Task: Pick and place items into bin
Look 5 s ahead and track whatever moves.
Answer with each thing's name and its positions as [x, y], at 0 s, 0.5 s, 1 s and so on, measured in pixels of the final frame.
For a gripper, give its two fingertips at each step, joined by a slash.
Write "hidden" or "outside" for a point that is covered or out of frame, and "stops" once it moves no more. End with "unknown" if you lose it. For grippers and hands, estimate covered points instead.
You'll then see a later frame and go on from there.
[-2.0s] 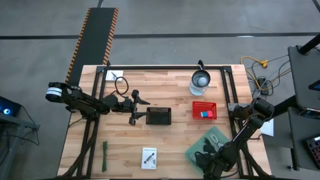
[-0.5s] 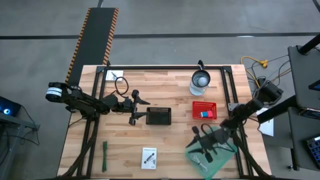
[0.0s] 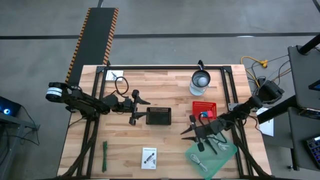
robot's left gripper: [151, 104]/[150, 112] [152, 106]/[150, 112] [152, 109]/[152, 112] [154, 115]/[156, 117] [146, 121]/[151, 122] [136, 133]/[142, 133] [122, 145]/[129, 145] [113, 154]/[121, 155] [110, 157]/[118, 157] [104, 162]/[112, 162] [101, 163]/[109, 163]
robot's right gripper: [181, 139]/[180, 136] [179, 135]/[179, 132] [177, 129]/[176, 126] [176, 126]/[176, 123] stops

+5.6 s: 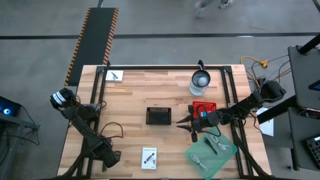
green bundled cable: [105, 156] [105, 156] [105, 156] [106, 157] [109, 157] [113, 156] [125, 150] [132, 147] [137, 146] [144, 144] [153, 143]
robot's left gripper: [99, 161]/[107, 162] [100, 159]/[107, 160] [100, 158]/[108, 160] [103, 159]/[108, 160] [108, 159]/[108, 159] [113, 159]/[113, 159] [127, 152]/[127, 152] [133, 148]/[133, 149] [137, 146]/[137, 146] [141, 147]/[141, 147] [152, 142]/[152, 142]
robot's right gripper: [176, 126]/[176, 124] [176, 126]/[176, 124] [176, 126]/[176, 124] [176, 126]/[176, 124] [176, 126]/[176, 124] [176, 126]/[176, 123] [176, 126]/[176, 124] [175, 125]/[175, 123] [175, 127]/[175, 121] [178, 135]/[175, 127] [178, 135]/[175, 128]

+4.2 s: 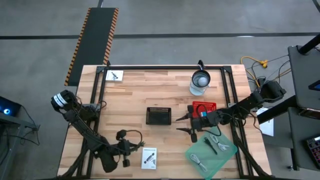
green bundled cable: [139, 145] [147, 144] [156, 138] [162, 131] [168, 131] [174, 130] [178, 130] stops
robot's left gripper: [139, 147]/[139, 147] [144, 143]/[144, 143] [156, 137]/[156, 137] [163, 129]/[163, 130] [171, 129]/[171, 130] [176, 129]/[176, 129] [180, 130]/[180, 130] stops
robot's right gripper: [176, 128]/[175, 121] [178, 135]/[175, 128] [178, 135]/[176, 128] [178, 136]/[176, 128] [177, 134]/[176, 126] [177, 134]/[176, 126] [177, 134]/[176, 127] [177, 134]/[175, 127] [177, 134]/[176, 127] [177, 132]/[176, 129] [177, 131]/[176, 130]

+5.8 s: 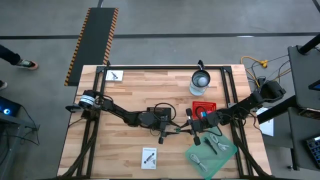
green bundled cable: [178, 130] [178, 130] [178, 130] [178, 128] [179, 126] [180, 127] [183, 128] [187, 129] [190, 131] [194, 136] [201, 142]
robot's left gripper: [180, 126]/[179, 132] [175, 127]/[174, 133] [166, 126]/[165, 132] [160, 120]/[159, 127] [160, 118]/[159, 125] stops
robot's right gripper: [176, 131]/[176, 130] [176, 131]/[176, 130] [177, 131]/[176, 130] [176, 127]/[176, 126] [177, 127]/[177, 126] [179, 127]/[179, 126] [181, 127]/[181, 126] [185, 130]/[185, 129] [187, 132]/[187, 131] [191, 135]/[192, 134] [199, 142]/[199, 141]

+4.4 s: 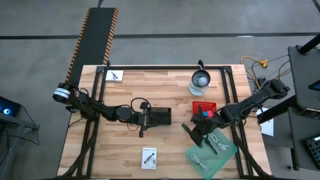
green bundled cable: [192, 135] [200, 141] [206, 150] [208, 153] [210, 154] [211, 154] [209, 154] [207, 155] [204, 155] stops
robot's right gripper: [189, 135]/[190, 135] [197, 140]/[198, 139] [203, 149]/[203, 149] [206, 153]/[207, 153] [208, 154]/[209, 154] [208, 153]/[209, 152] [207, 153]/[207, 153] [204, 153]/[204, 153] [201, 155]/[202, 154] stops

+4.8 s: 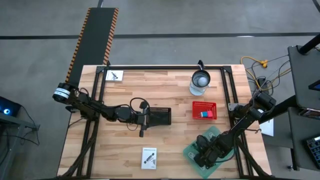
robot's right gripper: [201, 155]/[202, 154] [199, 158]/[201, 155] [189, 167]/[188, 164] [180, 167]/[178, 164] [166, 140]/[165, 137] [181, 132]/[180, 129] [193, 128]/[192, 126] [198, 119]/[198, 116] [199, 113]/[198, 111] [204, 113]/[203, 111] [207, 117]/[206, 114]

